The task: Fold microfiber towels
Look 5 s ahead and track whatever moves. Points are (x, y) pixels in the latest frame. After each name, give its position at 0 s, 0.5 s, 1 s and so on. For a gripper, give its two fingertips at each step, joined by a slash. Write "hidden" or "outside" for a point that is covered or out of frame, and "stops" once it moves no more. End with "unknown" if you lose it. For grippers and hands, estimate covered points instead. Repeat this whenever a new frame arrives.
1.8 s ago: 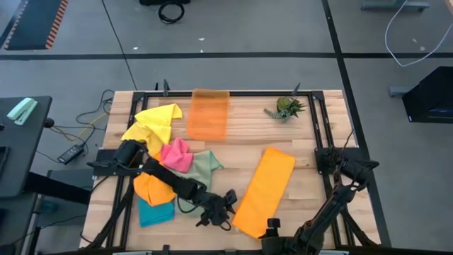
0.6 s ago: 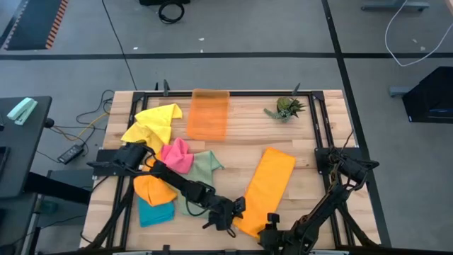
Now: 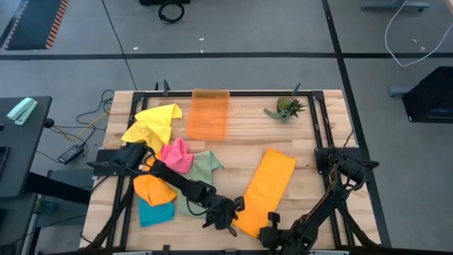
light orange microfiber towel: (264, 193) (259, 193) (254, 193) (253, 190) (253, 189) stops
robot's left gripper: (235, 218)/(234, 218) (231, 231)/(231, 231) (245, 191)/(245, 191) (246, 174)/(246, 174) (245, 165)/(246, 169) (245, 170)/(245, 175) (249, 168)/(246, 176) (248, 166)/(247, 172) (248, 169)/(247, 174) (252, 168)/(252, 169) (248, 152)/(248, 156)
robot's right gripper: (259, 238)/(259, 237) (263, 244)/(263, 244) (274, 189)/(274, 188) (271, 176)/(271, 176) (267, 172)/(271, 168) (263, 190)/(263, 189) (255, 209)/(255, 209) stops

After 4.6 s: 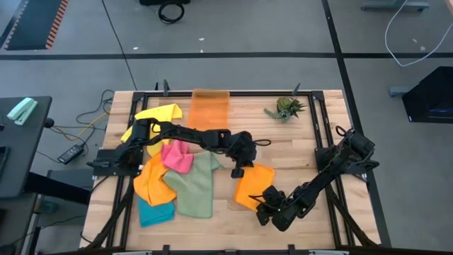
robot's left gripper: (252, 165)/(252, 165) (248, 149)/(248, 155) (247, 183)/(247, 187) (241, 191)/(241, 192) (245, 179)/(245, 181) (246, 167)/(246, 169) (249, 164)/(249, 165) (240, 158)/(241, 162) (218, 170)/(219, 173) (202, 179)/(203, 182) (203, 174)/(203, 177)
robot's right gripper: (258, 208)/(258, 208) (258, 206)/(258, 206) (268, 184)/(268, 184) (267, 174)/(267, 174) (268, 175)/(268, 175) (268, 182)/(268, 182) (269, 188)/(269, 188) (265, 185)/(265, 185) (256, 187)/(257, 184) (248, 195)/(252, 183) (250, 189)/(256, 178)

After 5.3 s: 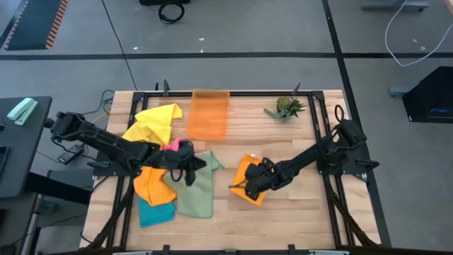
light orange microfiber towel: (251, 179) (251, 171) (251, 170) (251, 170) (251, 170) (249, 166) (238, 148) (227, 129) (218, 117) (214, 114) (212, 113)
robot's left gripper: (207, 162)/(207, 164) (210, 148)/(212, 149) (224, 158)/(228, 162) (237, 152)/(243, 156) (242, 152)/(248, 157) (246, 157)/(248, 160) (250, 155)/(250, 155) (229, 128)/(229, 128) (204, 107)/(204, 107) (199, 106)/(200, 107) (195, 101)/(201, 105)
robot's right gripper: (248, 182)/(254, 171) (249, 165)/(257, 157) (271, 170)/(280, 170) (268, 167)/(277, 168) (262, 167)/(270, 167) (265, 166)/(268, 166) (260, 162)/(260, 162) (243, 128)/(243, 128) (217, 105)/(217, 105) (217, 107)/(217, 107) (219, 100)/(224, 99)

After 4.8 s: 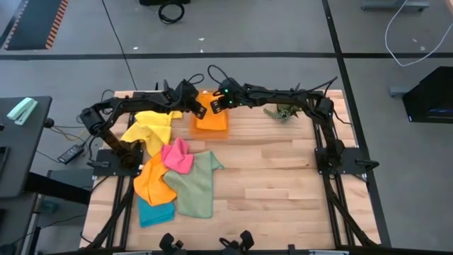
translucent orange bin: (210, 114) (210, 114) (210, 114) (208, 115) (206, 117) (204, 119) stops
robot's left gripper: (197, 103)/(202, 107) (206, 105)/(210, 110) (210, 118)/(210, 118) (208, 122)/(208, 122) (203, 128)/(203, 128) (210, 116)/(210, 116) (217, 110)/(217, 110) (216, 106)/(216, 107) (201, 114)/(202, 115) (166, 125)/(172, 131) (163, 129)/(168, 135)
robot's right gripper: (219, 103)/(220, 102) (222, 95)/(229, 93) (230, 96)/(237, 92) (238, 95)/(245, 91) (238, 100)/(245, 95) (241, 103)/(248, 99) (241, 110)/(247, 106) (243, 110)/(250, 106) (247, 120)/(254, 115) (241, 136)/(246, 130) (237, 144)/(244, 140)

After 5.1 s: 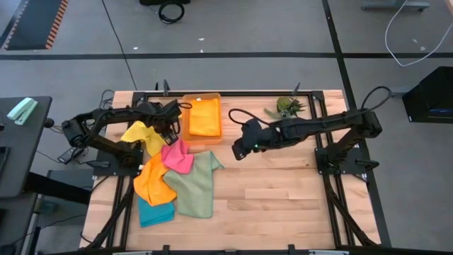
yellow microfiber towel: (151, 127) (151, 128) (149, 129) (147, 130) (185, 119) (227, 149) (240, 172) (246, 185) stops
robot's left gripper: (165, 130)/(167, 133) (171, 122)/(172, 123) (165, 125)/(173, 134) (163, 128)/(164, 129) (193, 94)/(194, 94) (225, 144)/(225, 145) (247, 171)/(247, 172) (226, 151)/(230, 163) (210, 143)/(210, 146) (194, 148)/(194, 148) (192, 142)/(192, 142)
robot's right gripper: (236, 147)/(243, 144) (244, 157)/(250, 153) (255, 162)/(260, 157) (264, 155)/(270, 149) (272, 153)/(278, 146) (275, 152)/(280, 145) (268, 160)/(274, 154) (263, 174)/(268, 170) stops

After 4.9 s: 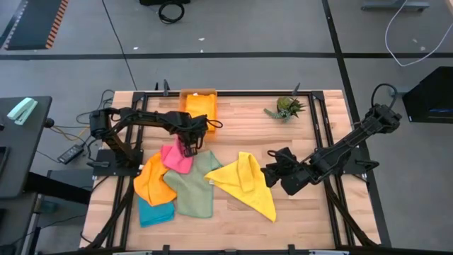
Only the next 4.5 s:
yellow microfiber towel: (246, 184) (246, 184) (246, 184) (246, 184) (246, 184) (249, 170) (255, 146) (260, 122) (256, 136) (249, 158)
robot's left gripper: (191, 141)/(191, 141) (206, 152)/(206, 158) (208, 174)/(207, 183) (209, 170)/(209, 176) (208, 172)/(208, 175) (208, 173)/(208, 174) (211, 167)/(211, 168) (226, 111)/(226, 111) (221, 159)/(221, 159) (208, 196)/(208, 196)
robot's right gripper: (261, 169)/(267, 166) (258, 189)/(262, 183) (257, 189)/(260, 182) (248, 192)/(250, 184) (244, 194)/(245, 186) (243, 188)/(243, 187) (270, 157)/(271, 157) (311, 94)/(311, 94) (285, 132)/(285, 132) (268, 187)/(268, 187)

